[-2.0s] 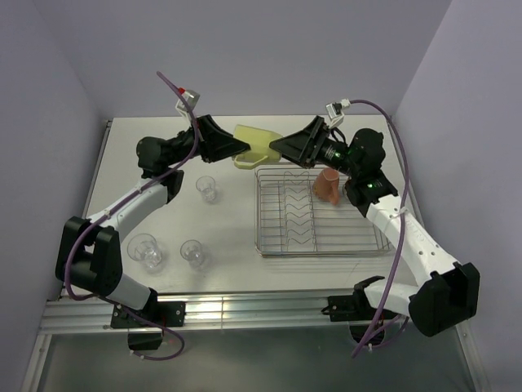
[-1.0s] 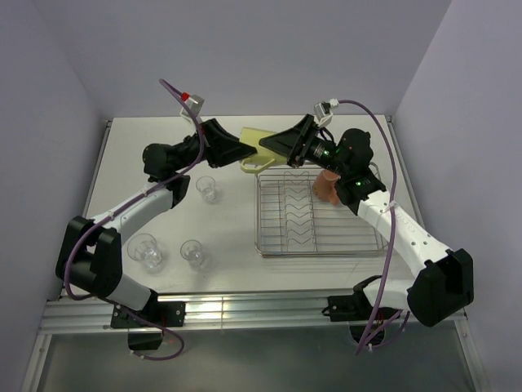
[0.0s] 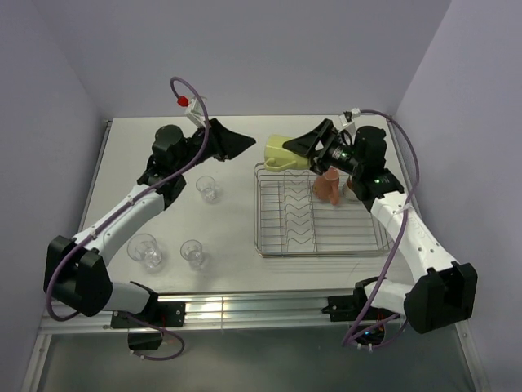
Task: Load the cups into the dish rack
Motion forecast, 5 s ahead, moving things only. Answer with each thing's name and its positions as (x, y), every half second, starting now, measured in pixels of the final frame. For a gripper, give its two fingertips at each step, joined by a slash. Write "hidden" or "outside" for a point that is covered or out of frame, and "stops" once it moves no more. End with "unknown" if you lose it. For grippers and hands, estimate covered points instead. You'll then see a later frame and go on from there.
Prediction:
yellow-green mug: (287, 154) (328, 177) (357, 195) (365, 204) (361, 205) stops
robot's left gripper: (249, 139)/(254, 139) (213, 151)/(224, 150) (205, 176)/(217, 177) (208, 182)/(219, 183) (209, 183)/(220, 184) (209, 183)/(220, 184) (210, 184)/(221, 185) (210, 184)/(221, 185) (210, 184)/(221, 185) (211, 185)/(221, 186) (194, 180)/(206, 179)
robot's right gripper: (285, 144)/(294, 156) (325, 163)/(343, 177) (358, 188)/(383, 202) (360, 193)/(384, 207) (356, 195)/(378, 208) (355, 198)/(377, 211) (354, 200)/(376, 213) (354, 200)/(376, 213) (354, 198)/(377, 212) (358, 192)/(382, 208) (362, 178)/(387, 195)

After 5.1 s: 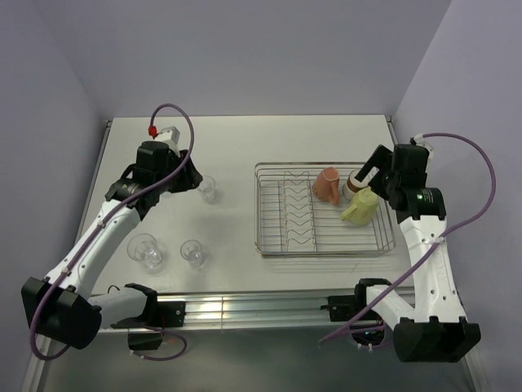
small clear glass: (206, 189) (206, 189) (206, 189) (206, 189) (213, 158) (244, 152) (241, 150) (239, 151) (239, 151) (239, 152) (249, 154)
robot's left gripper: (190, 179)/(202, 178) (192, 193)/(202, 190) (192, 186)/(201, 184) (196, 191)/(197, 190) (204, 165)/(204, 165) (238, 149)/(238, 149) (238, 147)/(238, 147) (238, 147)/(238, 147) (239, 148)/(239, 148) (240, 148)/(240, 148) (227, 143)/(228, 141)
robot's right gripper: (361, 174)/(386, 191) (336, 163)/(362, 175) (332, 165)/(358, 176) (331, 167)/(356, 178) (322, 165)/(347, 174) (267, 146)/(284, 148) (247, 142)/(257, 142) (240, 148)/(247, 147) (240, 149)/(247, 148) (241, 149)/(248, 148) (249, 152)/(258, 153)

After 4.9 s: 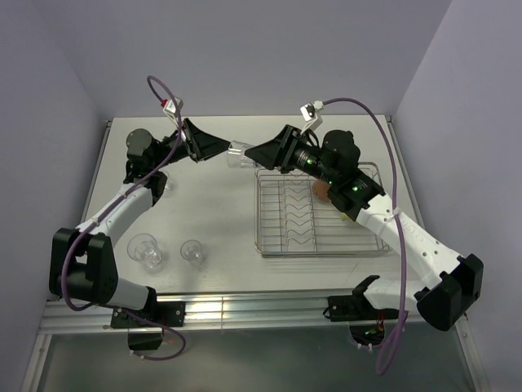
small clear glass: (243, 155) (271, 149) (282, 173) (273, 181) stops
robot's left gripper: (231, 145)/(231, 143) (201, 136)/(205, 133) (184, 155)/(191, 152) (183, 158)/(190, 155) (183, 160)/(190, 157) (183, 161)/(190, 158) (183, 161)/(190, 159) (172, 177)/(180, 174) (182, 222)/(190, 221) (173, 254)/(182, 252) (175, 252)/(185, 250)
robot's right gripper: (246, 151)/(255, 152) (271, 146)/(286, 149) (277, 173)/(293, 173) (265, 178)/(281, 176) (265, 181)/(280, 179) (266, 181)/(281, 179) (262, 181)/(284, 178) (260, 169)/(284, 167) (262, 171)/(287, 168) (257, 174)/(282, 170) (256, 178)/(280, 174)

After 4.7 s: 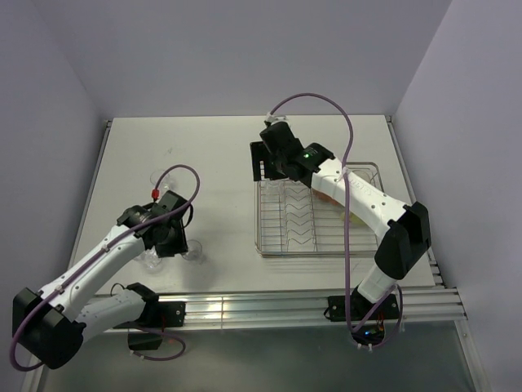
small clear glass: (193, 252) (193, 252) (193, 252) (200, 235) (219, 191) (237, 168) (245, 158) (241, 160) (238, 161) (242, 161) (257, 161)
robot's left gripper: (174, 254)/(183, 252) (176, 251)/(186, 249) (180, 251)/(187, 249) (190, 247)/(190, 247) (208, 179)/(208, 179) (235, 160)/(235, 160) (235, 159)/(235, 159) (234, 160)/(234, 160) (234, 162)/(234, 162) (236, 163)/(234, 162) (208, 152)/(207, 149)
robot's right gripper: (256, 174)/(280, 170) (256, 180)/(280, 176) (257, 177)/(282, 173) (258, 178)/(282, 174) (266, 164)/(293, 162) (254, 150)/(277, 148) (244, 156)/(263, 150) (241, 158)/(252, 149) (237, 161)/(245, 155) (239, 160)/(246, 155) (259, 156)/(271, 154)

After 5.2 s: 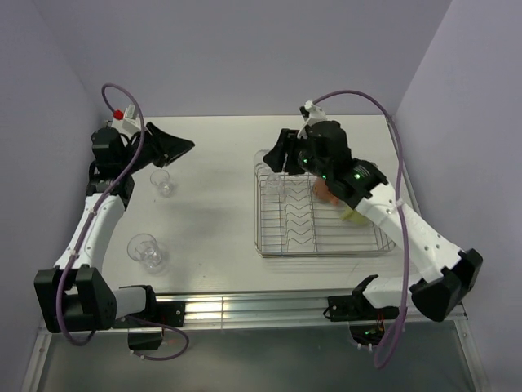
small clear glass: (267, 163) (271, 185) (273, 200) (273, 204) stops
small clear glass: (162, 183) (162, 183) (162, 183) (162, 183) (162, 183) (162, 183) (162, 183) (162, 183) (162, 183) (162, 182) (197, 159)
robot's left gripper: (190, 147)/(193, 143) (171, 169)/(178, 165) (169, 171)/(177, 167) (169, 171)/(176, 167) (169, 172)/(177, 169) (169, 173)/(177, 169) (168, 174)/(175, 169) (150, 184)/(159, 178) (145, 185)/(152, 180) (151, 186)/(151, 186) (181, 151)/(181, 151)
robot's right gripper: (265, 158)/(281, 158) (269, 194)/(286, 190) (266, 201)/(281, 196) (264, 204)/(280, 199) (265, 202)/(280, 197) (265, 203)/(284, 197) (263, 202)/(285, 196) (269, 185)/(293, 180) (274, 187)/(299, 182) (274, 187)/(299, 182) (272, 182)/(297, 178)

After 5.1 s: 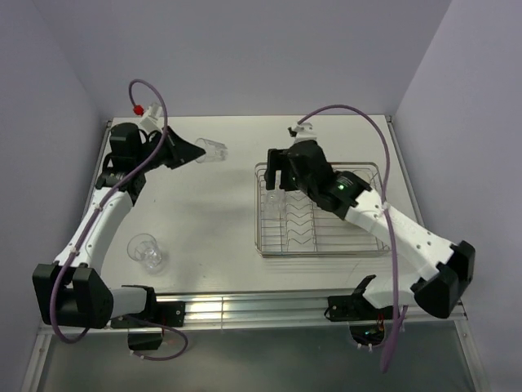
small clear glass: (210, 151) (227, 165) (229, 168) (228, 166) (232, 163) (241, 157) (262, 172) (282, 203) (277, 221) (275, 228) (274, 230)
robot's left gripper: (202, 150)/(202, 150) (226, 164)/(226, 164) (230, 164)/(230, 164) (230, 164)/(230, 164) (231, 162)/(231, 162) (228, 159)/(226, 158) (193, 144)/(195, 141) (177, 161)/(183, 157) (176, 167)/(182, 163) stops
robot's right gripper: (266, 175)/(292, 173) (241, 165)/(260, 157) (235, 167)/(249, 156) (229, 173)/(241, 162) (230, 172)/(236, 166) (239, 166)/(248, 161) (269, 161)/(285, 159) (277, 204)/(294, 200) (271, 222)/(287, 215) (271, 228)/(286, 221) (269, 229)/(284, 222)

